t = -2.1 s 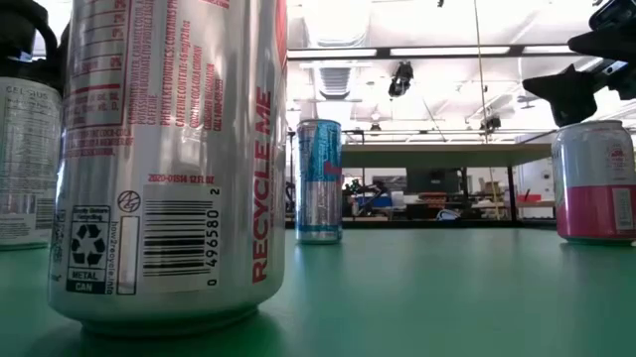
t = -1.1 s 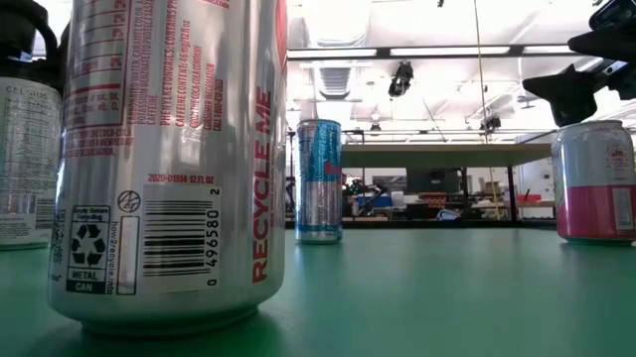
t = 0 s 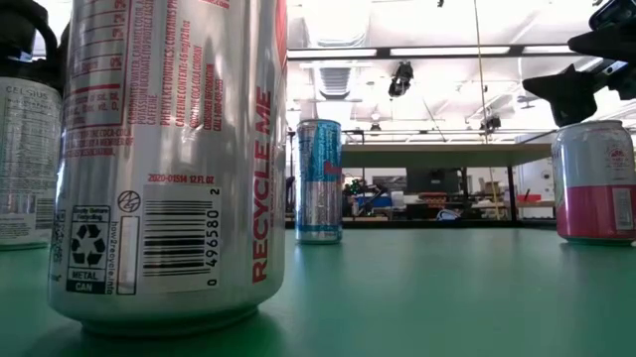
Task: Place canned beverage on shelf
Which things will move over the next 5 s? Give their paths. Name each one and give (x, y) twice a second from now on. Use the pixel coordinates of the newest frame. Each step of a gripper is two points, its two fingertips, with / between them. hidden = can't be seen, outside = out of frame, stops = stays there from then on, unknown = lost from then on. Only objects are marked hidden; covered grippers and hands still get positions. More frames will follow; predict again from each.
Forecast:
robot's left gripper: (171, 121)/(169, 103) (171, 121)/(169, 103) (171, 121)/(169, 103) (171, 121)/(169, 103) (172, 116)/(168, 110) (172, 114)/(169, 98) (171, 85)/(169, 56) (163, 75)/(167, 43) (159, 67)/(179, 38) (145, 73)/(184, 56) (150, 105)/(194, 97)

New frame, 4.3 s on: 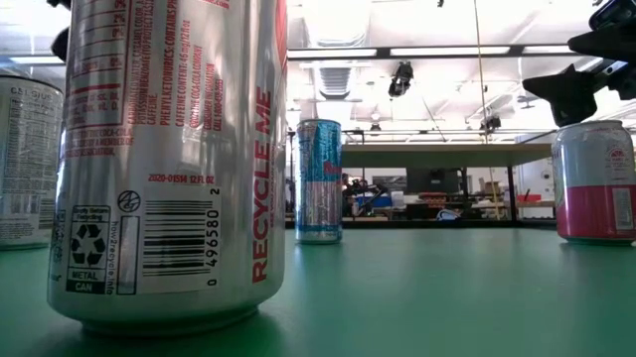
robot's left gripper: (149, 74)/(181, 51) (147, 84)/(191, 72) (154, 134)/(199, 128) (156, 149)/(201, 147) (152, 159)/(197, 160) (162, 165)/(195, 165) (169, 162)/(198, 162) (197, 153)/(226, 151) (223, 140)/(254, 138) (239, 130)/(273, 126) (244, 137)/(282, 134)

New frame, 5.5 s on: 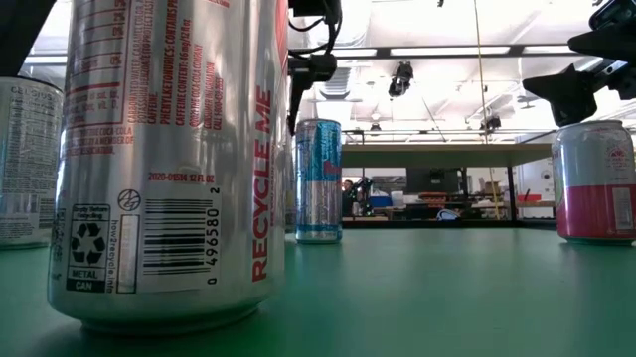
robot's left gripper: (251, 137)/(290, 135) (233, 136)/(272, 138) (231, 134)/(269, 139) (234, 126)/(263, 138) (244, 136)/(282, 139) (243, 134)/(286, 135) (232, 130)/(284, 132) (223, 135)/(283, 134) (225, 135)/(274, 135) (228, 136)/(266, 137) (230, 120)/(268, 124)

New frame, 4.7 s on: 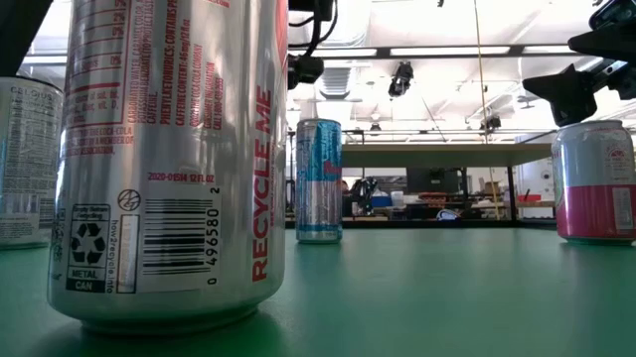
robot's left gripper: (227, 131)/(269, 133) (221, 117)/(254, 125) (221, 116)/(241, 129) (252, 116)/(258, 130) (255, 125)/(260, 138) (249, 127)/(265, 141) (242, 124)/(271, 143) (228, 126)/(289, 141) (230, 132)/(292, 138) (232, 134)/(279, 140) (232, 135)/(273, 141)

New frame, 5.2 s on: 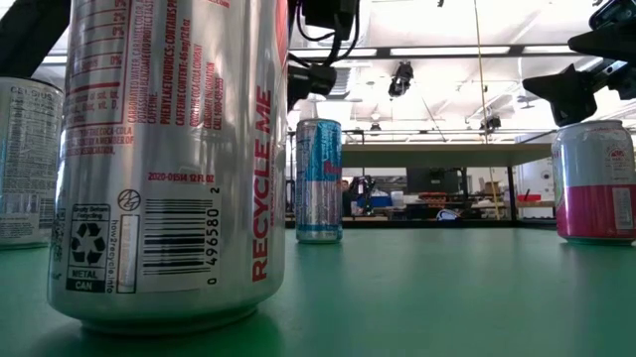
robot's left gripper: (231, 133)/(272, 139) (233, 120)/(268, 131) (237, 113)/(262, 130) (244, 120)/(267, 136) (241, 128)/(264, 143) (235, 130)/(268, 146) (238, 113)/(284, 132) (284, 108)/(322, 122) (299, 125)/(335, 140) (303, 139)/(326, 148) (304, 141)/(338, 145)

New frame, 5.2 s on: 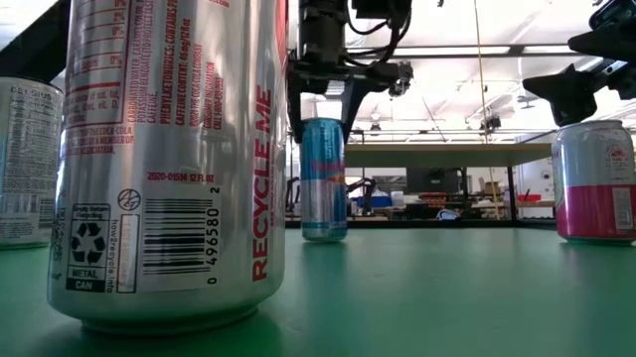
white Celsius can: (22, 163) (22, 163) (22, 163) (22, 163) (22, 163) (22, 163) (22, 163) (22, 163) (28, 160) (37, 156) (47, 151)
robot's left gripper: (302, 142)/(340, 143) (304, 145)/(341, 142) (309, 146)/(342, 141) (308, 147)/(349, 139) (303, 131)/(351, 119) (275, 65)/(317, 43) (105, 50)/(166, 51) outside/(71, 62) outside/(63, 110) outside/(56, 120) (12, 104)/(79, 108)

